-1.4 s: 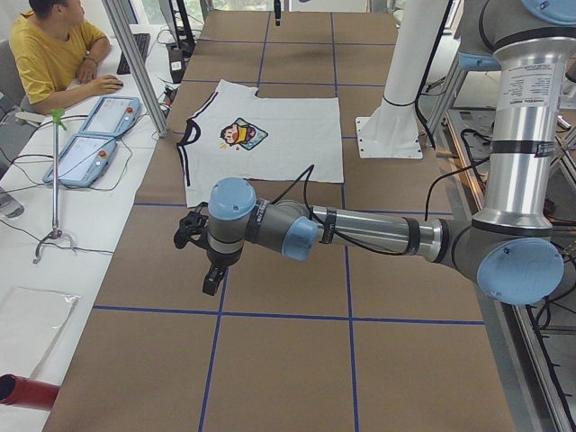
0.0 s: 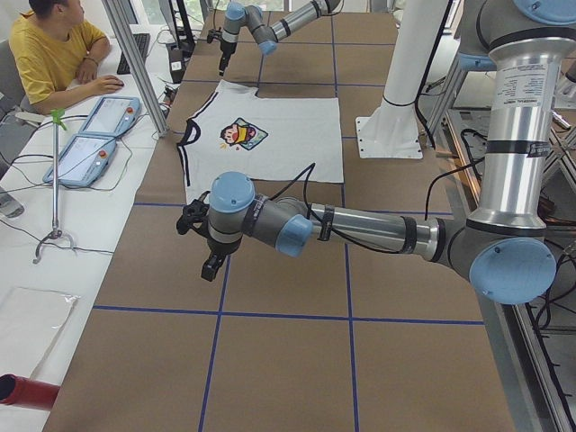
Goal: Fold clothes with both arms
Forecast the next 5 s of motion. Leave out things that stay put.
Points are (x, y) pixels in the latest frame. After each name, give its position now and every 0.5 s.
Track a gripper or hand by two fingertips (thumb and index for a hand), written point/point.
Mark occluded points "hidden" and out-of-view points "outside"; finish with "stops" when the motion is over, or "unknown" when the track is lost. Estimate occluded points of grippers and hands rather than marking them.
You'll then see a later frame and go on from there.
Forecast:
robot's left gripper: (212, 275)/(228, 248) (211, 275)/(228, 249) (210, 275)/(227, 248) (210, 273)/(227, 246) (209, 272)/(226, 245) (209, 269)/(226, 243) (209, 268)/(226, 242) (208, 265)/(226, 239) (208, 264)/(226, 238) (208, 263)/(226, 237) (209, 260)/(225, 233)
robot's right gripper: (223, 76)/(227, 67) (220, 81)/(225, 73) (218, 84)/(223, 78) (219, 83)/(220, 81) (222, 80)/(222, 80) (222, 94)/(222, 94) (214, 105)/(214, 105) (212, 106)/(212, 106) (211, 104)/(211, 104) (211, 103)/(211, 103) (203, 97)/(209, 93)

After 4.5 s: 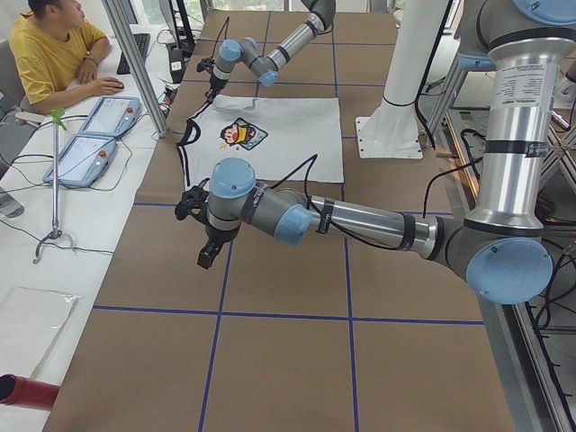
hand on the right: (113, 79)/(124, 84) (113, 79)/(124, 84) (113, 79)/(124, 84) (113, 79)/(125, 85) (113, 79)/(125, 85) (113, 79)/(125, 85) (113, 79)/(124, 84) (112, 79)/(123, 84) (111, 78)/(122, 82) (103, 72)/(115, 76) (98, 69)/(111, 73)
robot's left gripper: (208, 263)/(226, 237) (208, 261)/(225, 234) (215, 234)/(223, 208) (235, 200)/(236, 177) (218, 201)/(221, 181) (193, 210)/(197, 192) (189, 208)/(192, 197) (189, 208)/(192, 198) (190, 204)/(192, 199) (190, 194)/(190, 194) (193, 176)/(193, 176)
robot's right gripper: (211, 103)/(211, 103) (204, 98)/(209, 94) (205, 79)/(215, 73) (230, 52)/(238, 49) (242, 33)/(250, 31) (247, 32)/(254, 30) stops

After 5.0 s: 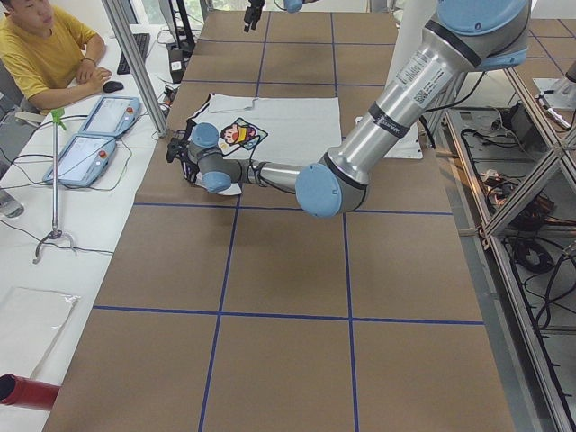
hand on the left: (76, 77)/(80, 85) (75, 78)/(80, 85) (74, 78)/(79, 85) (74, 78)/(79, 85) outside outside outside outside outside outside (35, 14)/(38, 6)
hand on the right: (98, 69)/(111, 73) (77, 52)/(86, 55) (52, 35)/(58, 35) (19, 18)/(20, 13) (26, 27)/(28, 26) (61, 54)/(69, 61) (61, 52)/(70, 58) (61, 50)/(71, 56) (57, 41)/(67, 46) (49, 26)/(59, 30) (41, 12)/(50, 14)
robot's left gripper: (193, 176)/(193, 175) (204, 158)/(204, 158) (206, 150)/(206, 150) (201, 147)/(201, 147) (199, 147)/(199, 146) (210, 147)/(210, 133) (241, 145)/(241, 130) (270, 140)/(270, 122) (280, 142)/(279, 124) stops
robot's right gripper: (247, 32)/(254, 30) (247, 32)/(254, 30) (248, 33)/(255, 30) (248, 33)/(255, 31) (248, 34)/(255, 31) (249, 33)/(256, 31) (266, 40)/(274, 39) (286, 56)/(296, 54) (308, 72)/(319, 69) (321, 82)/(333, 78) (325, 88)/(337, 85)

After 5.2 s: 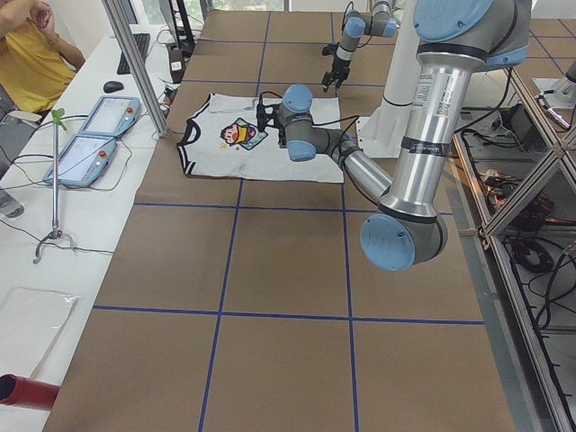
hand on the left: (35, 14)/(38, 6) (33, 14)/(35, 6) (32, 15)/(32, 6) (30, 15)/(29, 6) (29, 15)/(26, 7) (29, 16)/(26, 8) (29, 17)/(26, 9) (34, 16)/(33, 8) (47, 12)/(51, 4) (53, 12)/(59, 4) (54, 14)/(61, 6)
hand on the right: (39, 7)/(48, 9) (39, 6)/(48, 8) (38, 6)/(47, 9) (36, 7)/(45, 12) (33, 8)/(42, 15) (32, 8)/(40, 14) (30, 7)/(38, 13) (35, 6)/(44, 10) (51, 4)/(60, 5) (58, 4)/(67, 3) (62, 6)/(71, 5)
robot's left gripper: (280, 143)/(279, 123) (280, 142)/(279, 122) (280, 142)/(279, 121) (280, 142)/(279, 121) (280, 142)/(279, 121) (292, 140)/(288, 120) (317, 161)/(311, 142) (331, 176)/(321, 158) (333, 179)/(323, 163) (338, 180)/(330, 168) (345, 182)/(337, 170)
robot's right gripper: (326, 93)/(337, 89) (328, 99)/(339, 95) (330, 101)/(341, 96) (331, 101)/(340, 97) (336, 98)/(336, 98) stops

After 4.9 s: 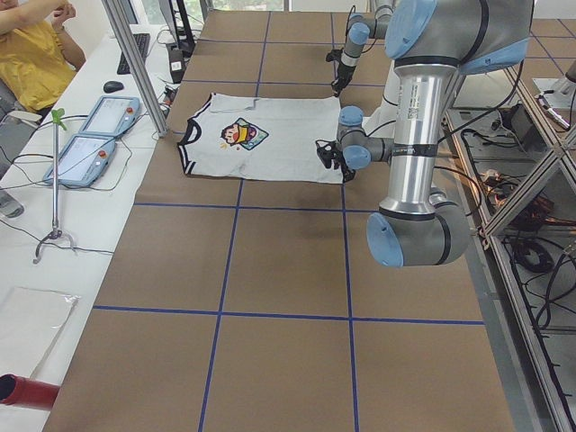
white printed T-shirt: (262, 139) (262, 139) (263, 138) (265, 137) (267, 136) (269, 136) (273, 135) (267, 135) (258, 136) (250, 136) (246, 136)
hand on the left: (54, 13)/(61, 5) (55, 15)/(62, 7) (55, 16)/(62, 8) (55, 16)/(61, 8) (54, 16)/(61, 8) (53, 16)/(59, 7) (52, 14)/(57, 5) (50, 13)/(53, 4) (47, 13)/(48, 4) (45, 13)/(44, 4) (43, 15)/(41, 6)
hand on the right: (60, 4)/(69, 4) (66, 10)/(75, 11) (69, 13)/(79, 17) (67, 11)/(76, 15) (65, 9)/(74, 13) (62, 8)/(71, 11) (57, 7)/(66, 9) (54, 7)/(62, 8) (51, 7)/(59, 9) (47, 8)/(56, 9) (44, 9)/(52, 10)
robot's left gripper: (344, 182)/(336, 169) (346, 184)/(339, 173) (346, 185)/(340, 177) (343, 180)/(342, 179) (347, 164)/(346, 163) (358, 155)/(358, 154) (359, 149)/(358, 149) (332, 145)/(332, 145) (284, 148)/(284, 147) (252, 156)/(252, 156) (229, 164)/(229, 163)
robot's right gripper: (337, 97)/(337, 97) (336, 97)/(337, 96) (336, 96)/(336, 96) (335, 96)/(335, 96) (336, 95)/(336, 95) (344, 92)/(345, 92) (347, 87)/(348, 87) (329, 81)/(330, 81) (297, 83)/(297, 83) (266, 79)/(266, 79) (245, 85)/(246, 84)

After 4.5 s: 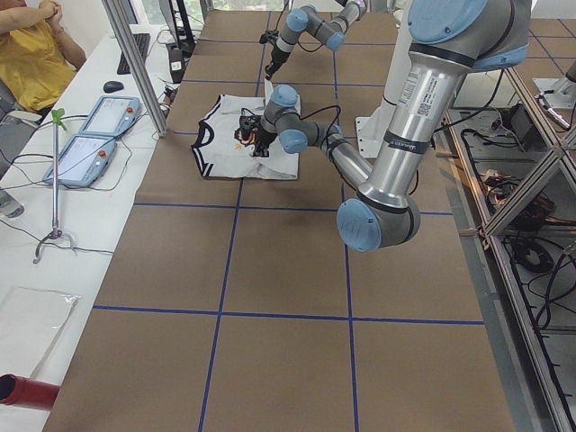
robot's left gripper: (255, 155)/(255, 155) (231, 163)/(231, 162) (217, 165)/(217, 164) (213, 168)/(213, 167) (211, 169)/(211, 166) (207, 172)/(206, 165) stops
robot's right gripper: (268, 79)/(269, 79) (247, 84)/(247, 84) (236, 87)/(236, 87) (233, 88)/(234, 88) (234, 89)/(234, 89) (231, 88)/(233, 86) (246, 87)/(252, 83) (262, 92)/(274, 88) (269, 97)/(281, 93) (272, 99)/(284, 95) (278, 99)/(282, 98)

